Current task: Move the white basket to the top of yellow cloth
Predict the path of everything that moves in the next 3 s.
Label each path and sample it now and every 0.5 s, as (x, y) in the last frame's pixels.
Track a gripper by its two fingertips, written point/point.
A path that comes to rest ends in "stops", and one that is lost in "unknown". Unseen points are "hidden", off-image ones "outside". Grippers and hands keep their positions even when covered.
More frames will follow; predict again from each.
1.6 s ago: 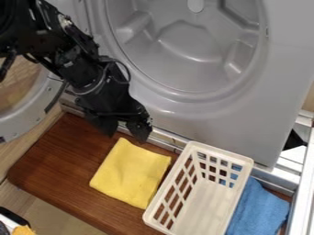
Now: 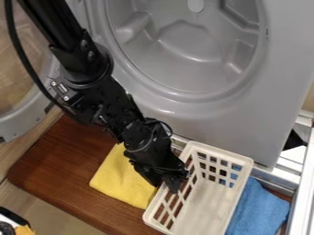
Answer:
white plastic basket: (200, 195) (187, 187) (175, 179) (163, 171) (124, 160) (97, 155) (97, 162)
black robot gripper: (156, 187)/(175, 193) (147, 177)/(161, 183) (137, 168)/(148, 173) (128, 158)/(134, 162) (92, 148)/(97, 153) (68, 145)/(73, 149) (68, 152)/(74, 156)

